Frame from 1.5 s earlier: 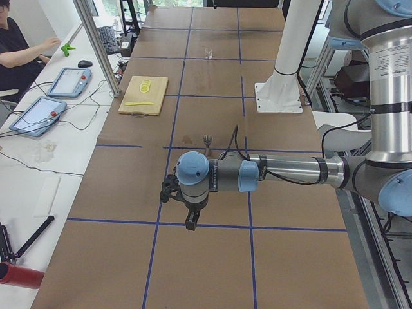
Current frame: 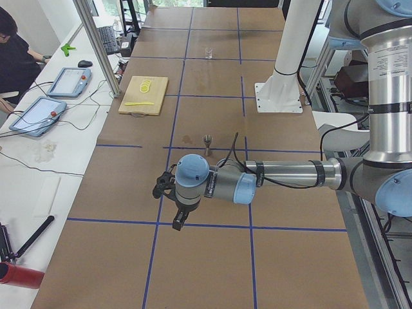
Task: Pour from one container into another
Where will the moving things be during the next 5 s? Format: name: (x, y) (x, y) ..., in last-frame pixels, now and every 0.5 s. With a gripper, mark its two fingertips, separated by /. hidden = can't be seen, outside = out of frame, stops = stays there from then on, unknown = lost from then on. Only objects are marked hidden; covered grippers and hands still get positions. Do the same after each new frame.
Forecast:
robot's left gripper: (180, 225)/(191, 203) (171, 220)/(184, 200) (151, 197)/(169, 182) (146, 177)/(164, 163) (152, 162)/(167, 148) (168, 147)/(178, 133) (184, 141)/(191, 126) (195, 144)/(200, 130) (201, 148)/(205, 134) (204, 150)/(208, 137) (204, 154)/(208, 141)
robot's right gripper: (210, 8)/(209, 3) (206, 7)/(204, 1) (204, 6)/(202, 1) stops

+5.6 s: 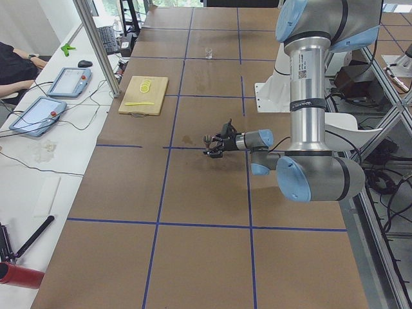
steel jigger: (207, 145) (207, 145) (207, 145) (207, 145) (207, 145) (207, 145) (207, 144) (207, 143) (208, 136) (210, 128) (212, 120)
robot's left gripper: (204, 153)/(207, 141) (204, 153)/(207, 142) (205, 153)/(208, 143) (205, 150)/(207, 145) (205, 150)/(207, 145) (205, 150)/(207, 145) (205, 148)/(207, 144) (205, 146)/(206, 143) (205, 142)/(206, 139) (207, 130)/(209, 127) (209, 122)/(212, 121)

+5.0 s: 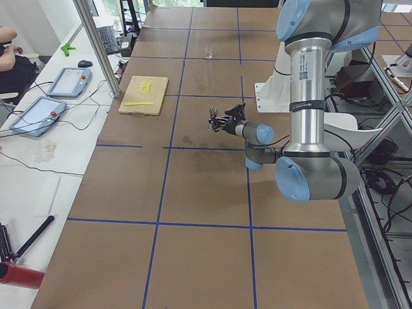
steel jigger: (212, 119) (208, 106) (204, 93) (200, 80) (199, 78) (198, 76) stops
robot's left gripper: (209, 121)/(212, 120) (210, 107)/(213, 106) (205, 92)/(208, 92) (199, 81)/(202, 81) (196, 79)/(200, 79) (196, 77)/(199, 77) stops
robot's right gripper: (202, 4)/outside (202, 4)/outside (202, 4)/outside (201, 4)/outside (201, 4)/outside (199, 4)/(199, 0) (198, 17)/(199, 11) (199, 33)/(201, 27) (204, 42)/(205, 34) (206, 48)/(207, 40) (207, 52)/(208, 44)

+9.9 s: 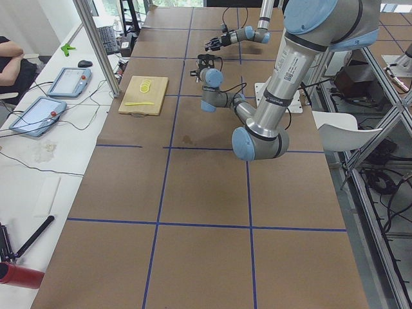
robot's right gripper: (205, 51)/(205, 47) (204, 50)/(204, 46) (204, 49)/(203, 45) (203, 48)/(202, 43) (200, 51)/(199, 46) (196, 50)/(195, 45) (195, 49)/(194, 42) (196, 53)/(195, 46) (198, 55)/(197, 47) stops

